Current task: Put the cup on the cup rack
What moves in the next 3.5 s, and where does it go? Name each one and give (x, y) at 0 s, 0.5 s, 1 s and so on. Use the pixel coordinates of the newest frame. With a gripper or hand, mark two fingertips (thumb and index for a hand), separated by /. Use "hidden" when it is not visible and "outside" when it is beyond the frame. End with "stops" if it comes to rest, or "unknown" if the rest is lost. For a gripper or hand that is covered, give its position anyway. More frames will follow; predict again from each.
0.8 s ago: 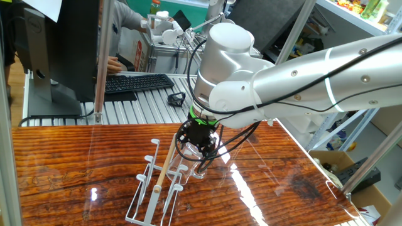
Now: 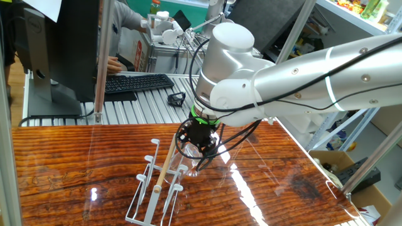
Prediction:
human hand on the left: (117, 58)/(122, 65) (117, 58)/(122, 65) (117, 58)/(122, 65) (117, 58)/(122, 65) (117, 59)/(122, 65) (117, 59)/(121, 66) (126, 59)/(131, 66) (149, 60)/(155, 66)
human hand on the right: (151, 23)/(155, 28) (152, 22)/(155, 28) (153, 22)/(157, 27) (156, 22)/(160, 28) (160, 23)/(164, 29) (163, 24)/(167, 30) (165, 24)/(169, 30) (165, 26)/(170, 31)
gripper: (181, 148)/(200, 161) (181, 145)/(204, 161) (183, 144)/(208, 160) (188, 142)/(213, 157) (192, 142)/(220, 153) (203, 146)/(225, 151) (203, 145)/(230, 148) (204, 147)/(230, 146)

